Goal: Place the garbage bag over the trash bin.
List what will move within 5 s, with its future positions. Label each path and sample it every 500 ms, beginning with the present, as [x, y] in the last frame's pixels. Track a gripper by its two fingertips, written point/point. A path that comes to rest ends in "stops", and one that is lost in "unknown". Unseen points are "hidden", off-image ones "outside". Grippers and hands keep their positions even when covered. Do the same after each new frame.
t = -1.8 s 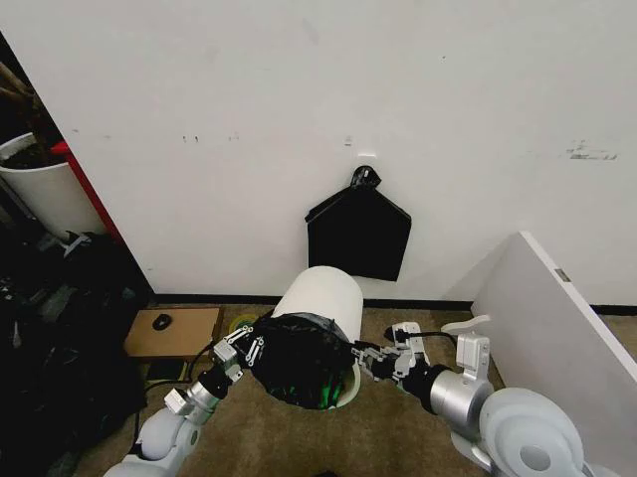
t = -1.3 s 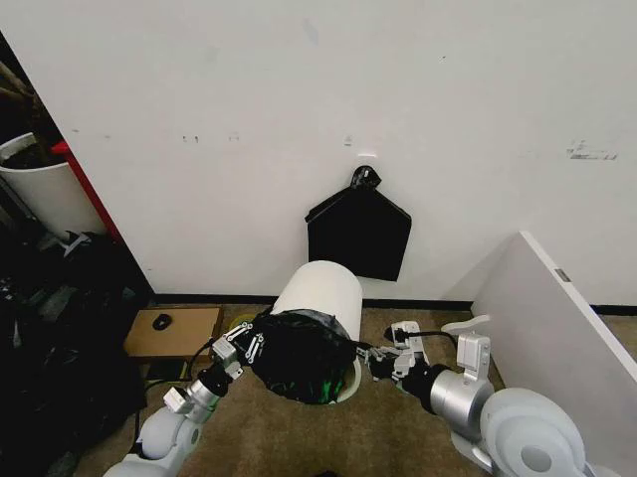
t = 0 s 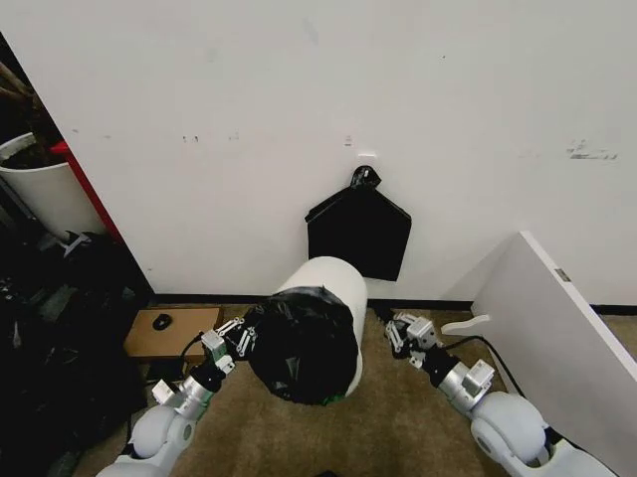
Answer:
white trash bin: [311, 329] [297, 309] [293, 327] [298, 326] [301, 315] [305, 303] [304, 308] [302, 317] [296, 327] stops
black garbage bag: [302, 345] [291, 317] [288, 326] [294, 325] [292, 325] [290, 324] [291, 326] [293, 329] stops
robot's left gripper: [265, 304]/[266, 304] [249, 290]/[249, 290] [248, 300]/[248, 300] [250, 308]/[250, 308] [255, 303]/[255, 303] [257, 303]/[257, 303] [257, 310]/[257, 310] stops
robot's right gripper: [372, 307]/[372, 307] [372, 324]/[355, 330] [363, 345]/[326, 370] [364, 349]/[329, 381] [347, 359]/[330, 370] [345, 360]/[344, 361] [344, 361]/[343, 361] [343, 367]/[330, 379] [363, 353]/[330, 377] [365, 353]/[336, 371] [353, 357]/[343, 363]

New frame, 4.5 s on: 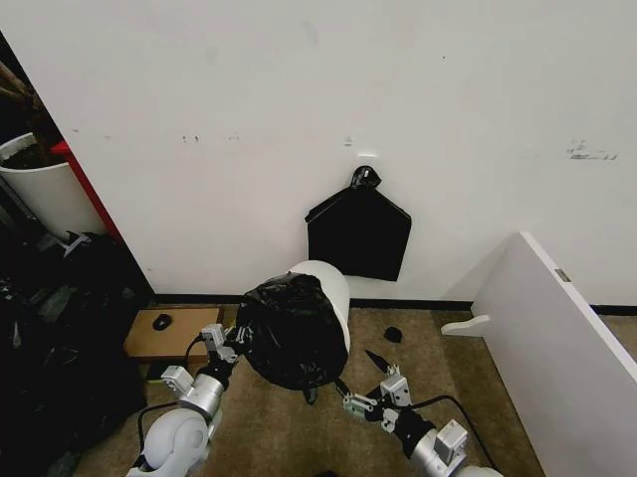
robot's right gripper: [365, 353]/[336, 371] [353, 357]/[343, 363] [350, 362]/[350, 362] [351, 359]/[348, 362] [350, 359]/[350, 359] [365, 342]/[365, 342] [352, 345]/[341, 353] [355, 340]/[332, 357] [349, 341]/[334, 352] [355, 338]/[331, 355] [348, 338]/[329, 352]

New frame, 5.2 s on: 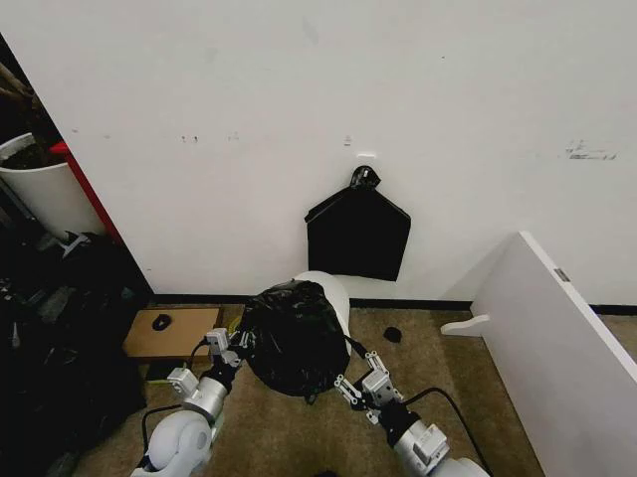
white trash bin: [299, 333] [301, 333] [300, 334] [301, 340] [303, 344] [307, 341] [309, 338] [309, 336] [308, 331] [315, 319] [324, 319]
black garbage bag: [296, 339] [298, 339] [298, 340] [299, 342] [303, 343] [306, 339] [310, 337] [312, 335] [309, 332] [317, 319] [325, 319]
robot's left gripper: [258, 314]/[258, 314] [259, 314]/[260, 314] [259, 314]/[259, 314] [258, 318]/[258, 318] [257, 320]/[257, 320] [263, 316]/[263, 316] [263, 313]/[263, 313] [264, 311]/[265, 311] [261, 308]/[261, 308] [266, 301]/[266, 301] [273, 303]/[273, 303]
robot's right gripper: [346, 340]/[328, 354] [347, 341]/[329, 354] [340, 346]/[339, 347] [345, 342]/[344, 342] [360, 330]/[360, 330] [362, 333]/[362, 334] [386, 325]/[370, 332] [428, 330]/[388, 327] [414, 321]/[376, 323] [365, 332]/[329, 345] [351, 341]/[338, 345]

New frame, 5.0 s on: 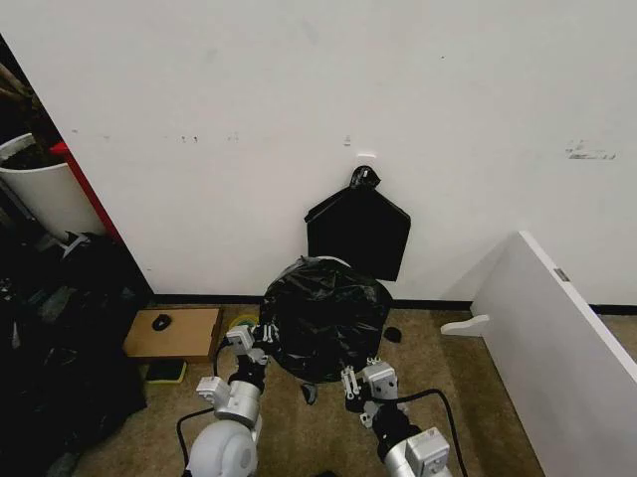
white trash bin: [324, 319] [338, 324] [337, 324] [339, 325] [341, 325] [341, 325] [342, 325] [342, 329] [344, 334] [339, 332] [335, 331]
black garbage bag: [325, 319] [340, 325] [338, 325] [340, 325] [343, 326] [345, 327] [346, 329] [347, 333] [347, 339] [341, 337] [336, 336]
robot's left gripper: [273, 303]/[273, 303] [289, 311]/[289, 311] [288, 310]/[288, 310] [290, 310]/[291, 310] [293, 309]/[293, 309] [295, 310]/[295, 310] [294, 309]/[294, 309] [294, 313]/[295, 313] [295, 317]/[296, 317] [288, 310]/[288, 310] [289, 313]/[289, 313]
robot's right gripper: [351, 341]/[338, 345] [341, 349]/[341, 350] [336, 350]/[336, 350] [342, 340]/[342, 341] [339, 325]/[339, 325] [345, 323]/[345, 323] [349, 321]/[349, 321] [351, 314]/[350, 314] [359, 310]/[359, 310] [358, 321]/[358, 321] [336, 327]/[336, 327]

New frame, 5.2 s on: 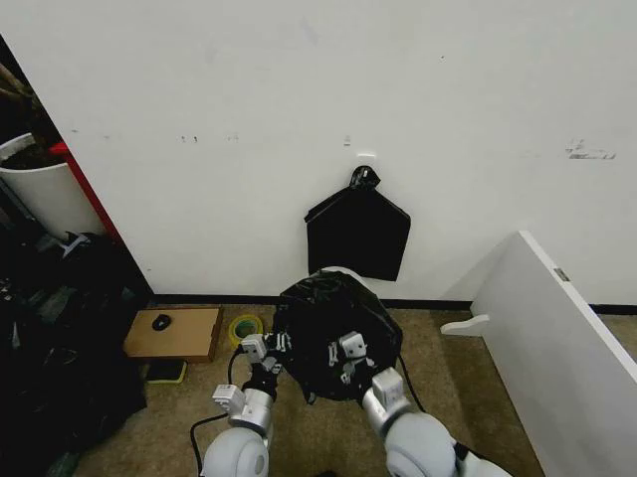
white trash bin: [334, 332] [333, 344] [331, 356] [320, 342] [317, 336] [317, 334] [317, 333] [319, 335] [322, 339] [315, 336] [291, 321]
black garbage bag: [336, 336] [334, 345] [332, 355] [319, 350] [314, 359] [313, 361] [313, 359] [314, 358] [315, 358] [309, 352] [288, 321]
robot's left gripper: [285, 312]/[285, 312] [276, 309]/[276, 309] [288, 349]/[288, 349] [270, 314]/[270, 314] [262, 320]/[263, 320] [269, 320]/[269, 320] [271, 317]/[271, 318] [273, 321]/[273, 322] [276, 326]/[277, 326] [265, 319]/[265, 319] [242, 301]/[242, 301]
robot's right gripper: [323, 326]/[323, 327] [325, 304]/[322, 308] [373, 257]/[341, 274] [380, 260]/[335, 284] [363, 303]/[328, 325] [361, 310]/[327, 320] [350, 320]/[334, 325] [343, 314]/[343, 314] [347, 297]/[347, 297] [363, 274]/[353, 279] [395, 264]/[361, 273]

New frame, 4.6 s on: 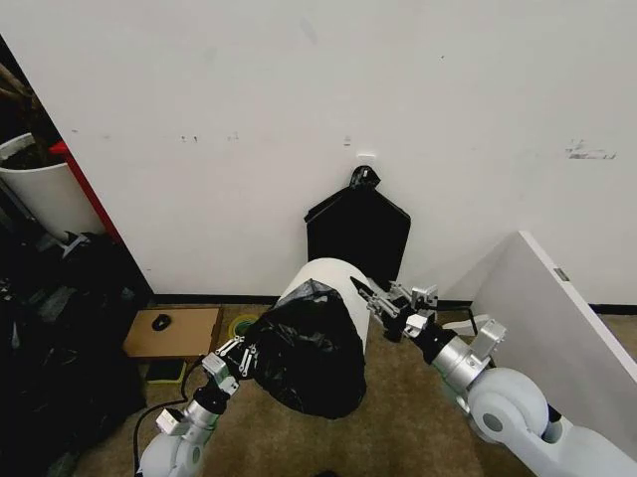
white trash bin: [314, 335] [286, 317] [295, 318] [287, 314] [294, 318] [298, 320] [301, 314] [305, 315] [305, 329] [303, 348] [304, 364]
black garbage bag: [308, 351] [283, 314] [288, 316] [275, 310] [282, 316] [286, 317] [292, 312] [296, 313] [298, 326] [299, 343] [302, 356]
robot's left gripper: [264, 318]/[264, 318] [238, 301]/[238, 301] [250, 320]/[250, 320] [240, 320]/[240, 320] [248, 322]/[248, 322] [250, 321]/[250, 321] [257, 320]/[257, 320] [258, 318]/[259, 318] [258, 317]/[258, 317] [273, 346]/[273, 346] [263, 363]/[263, 363]
robot's right gripper: [369, 273]/[357, 278] [394, 265]/[353, 281] [367, 303]/[333, 341] [364, 323]/[342, 364] [345, 332]/[332, 358] [335, 344]/[332, 351] [345, 349]/[345, 349] [348, 348]/[343, 359] [375, 345]/[367, 386] [413, 257]/[374, 288] [414, 258]/[370, 283]

